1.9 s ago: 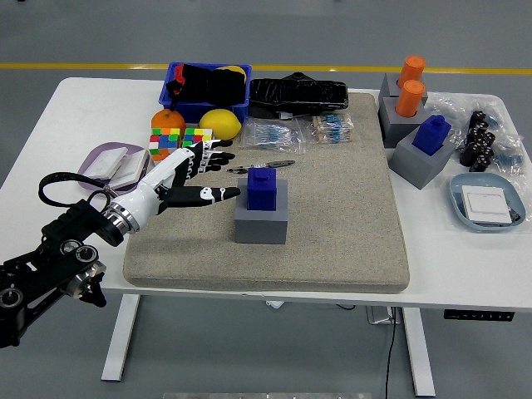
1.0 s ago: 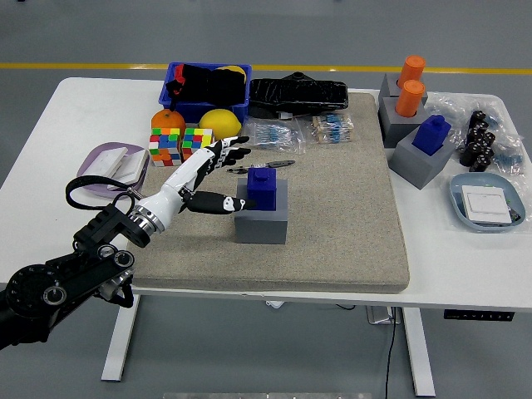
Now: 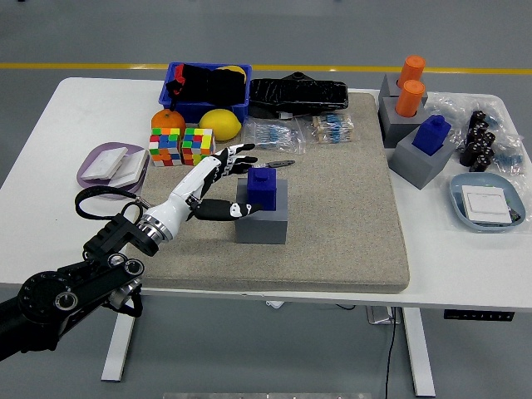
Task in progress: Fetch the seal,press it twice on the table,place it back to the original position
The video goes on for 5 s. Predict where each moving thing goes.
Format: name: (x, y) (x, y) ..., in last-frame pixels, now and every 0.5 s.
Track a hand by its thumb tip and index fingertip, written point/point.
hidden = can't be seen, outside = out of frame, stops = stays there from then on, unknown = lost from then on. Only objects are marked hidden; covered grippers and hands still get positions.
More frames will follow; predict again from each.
blue square seal: (262, 189) (262, 189) (262, 189) (262, 189) (262, 189) (262, 189) (265, 188) (261, 180) (224, 151) (192, 158) (178, 178)
black and white robot hand: (261, 206)/(254, 146) (263, 208)/(256, 150) (267, 206)/(260, 148) (269, 207)/(262, 150) (270, 203)/(263, 148) (271, 200)/(265, 149) (273, 194)/(267, 145) (269, 186)/(262, 138) (232, 156)/(216, 110) (200, 163)/(182, 120) (186, 183)/(168, 142)

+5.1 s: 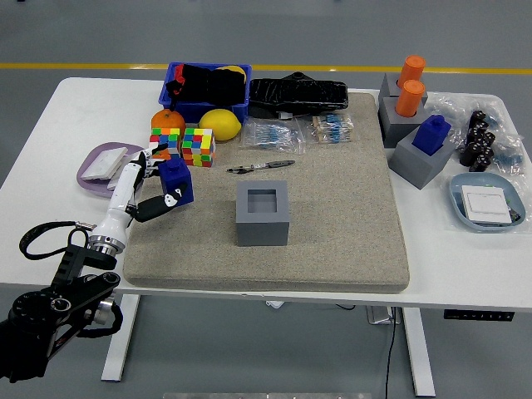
blue square seal: (176, 182) (172, 194) (170, 197) (173, 191) (197, 165) (258, 170) (268, 177) (262, 183) (261, 185) (262, 186) (265, 187)
black and white robot hand: (184, 187)/(166, 146) (181, 197)/(163, 158) (179, 199)/(161, 162) (181, 194)/(165, 157) (204, 171)/(189, 128) (266, 178)/(258, 129) (274, 185)/(272, 137) (269, 190)/(266, 143) (268, 193)/(265, 147) (268, 194)/(267, 148) (272, 193)/(270, 147)

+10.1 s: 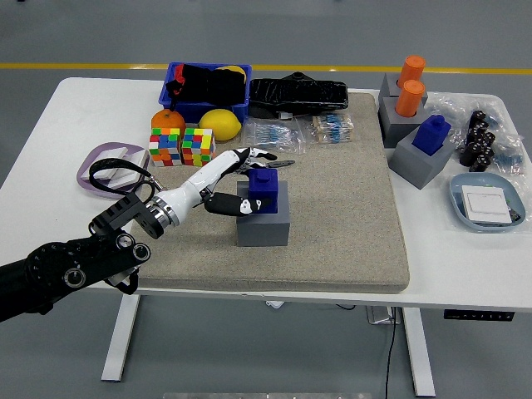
black and white robot hand: (270, 202)/(276, 157) (269, 199)/(275, 155) (267, 212)/(275, 153) (266, 206)/(268, 145) (235, 161)/(225, 115) (169, 122)/(149, 83) (102, 105)/(75, 63) (85, 98)/(56, 57) (82, 94)/(52, 53) (87, 87)/(56, 47) (94, 83)/(65, 44)

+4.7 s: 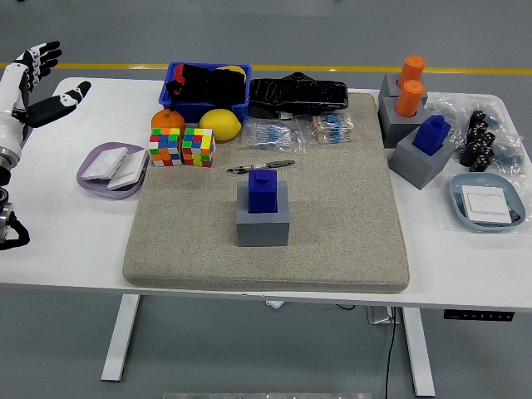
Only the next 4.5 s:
black and white robot hand: (90, 84)/(59, 44) (97, 83)/(69, 43) (100, 88)/(73, 49) (100, 90)/(74, 51) (103, 91)/(78, 53) (104, 92)/(79, 57) (101, 93)/(76, 58) (97, 87)/(72, 52) (92, 78)/(66, 42) (93, 79)/(68, 42)

